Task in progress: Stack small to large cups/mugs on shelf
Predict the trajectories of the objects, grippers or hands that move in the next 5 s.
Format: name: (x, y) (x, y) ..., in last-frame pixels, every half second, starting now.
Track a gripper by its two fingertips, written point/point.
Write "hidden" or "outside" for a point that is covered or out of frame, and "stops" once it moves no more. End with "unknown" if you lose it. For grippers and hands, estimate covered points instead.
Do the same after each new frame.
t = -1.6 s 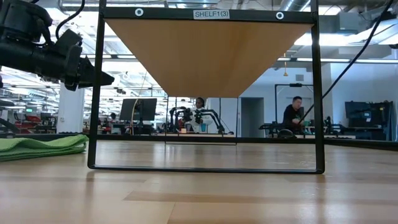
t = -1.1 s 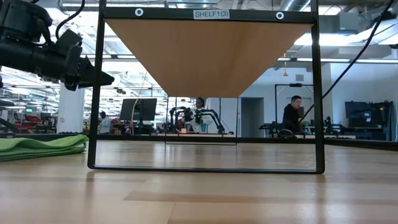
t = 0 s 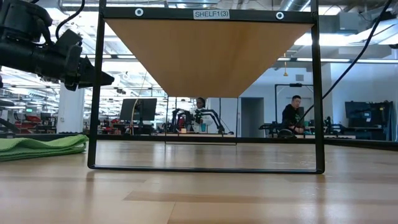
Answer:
pink mug: hidden hidden hidden hidden hidden hidden hidden hidden (393, 40) (369, 36) (327, 21)
robot's right gripper: outside outside outside outside outside outside outside outside outside outside (373, 12)/(377, 14)

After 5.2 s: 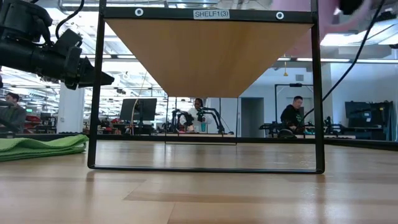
pink mug: (309, 14) (274, 4) (249, 2) (233, 2) (221, 2) (221, 2) (218, 2) (211, 2) (213, 2) (221, 2) (224, 2)
robot's right gripper: (345, 8)/(348, 11) outside outside outside outside/(257, 2) (259, 15)/(257, 17) (252, 12)/(251, 15) (247, 20)/(245, 22) (252, 17)/(250, 20) (256, 20)/(254, 23) (257, 21)/(255, 23)

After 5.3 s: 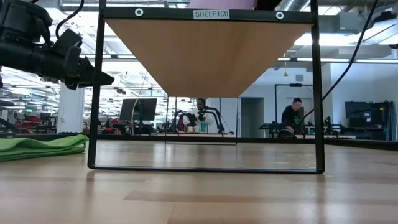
robot's right gripper: (257, 21)/(255, 23) (258, 20)/(254, 24) (257, 21)/(252, 26) (254, 26)/(247, 29) (250, 17)/(243, 21) (247, 15)/(241, 20) (252, 18)/(245, 22) (260, 19)/(249, 26) outside/(269, 3) outside outside

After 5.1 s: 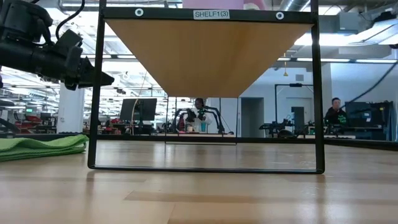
robot's left gripper: (111, 82)/(112, 81) (111, 78)/(113, 77) (111, 77)/(113, 76) (108, 64)/(111, 64) (104, 69)/(108, 69) (108, 72)/(111, 72) (108, 72)/(111, 72) (108, 73)/(111, 73) (108, 75)/(111, 74) (110, 78)/(113, 77) (109, 85)/(112, 84)
robot's right gripper: outside (320, 14)/(333, 12) (314, 12)/(329, 10) (319, 34)/(338, 28) (325, 45)/(345, 39) (328, 60)/(347, 54) (317, 68)/(334, 63) (326, 59)/(346, 52) (303, 60)/(321, 53) (295, 39)/(312, 36) (296, 50)/(314, 54)

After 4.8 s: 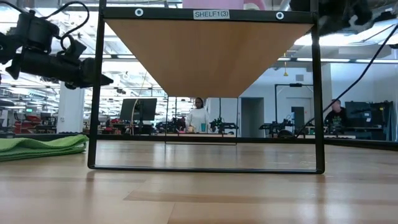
robot's left gripper: (110, 82)/(112, 81) (109, 86)/(112, 85) (109, 89)/(112, 88) (109, 89)/(112, 88) (109, 89)/(112, 88) (109, 89)/(112, 88) (107, 80)/(111, 79) (108, 76)/(112, 75) (99, 75)/(103, 74) (90, 79)/(94, 78) (92, 82)/(96, 81)
robot's right gripper: (295, 37)/(312, 38) outside/(263, 9) (271, 3)/(274, 10) (297, 41)/(300, 47) (306, 52)/(309, 58) (306, 73)/(315, 76) (312, 78)/(324, 79) stops

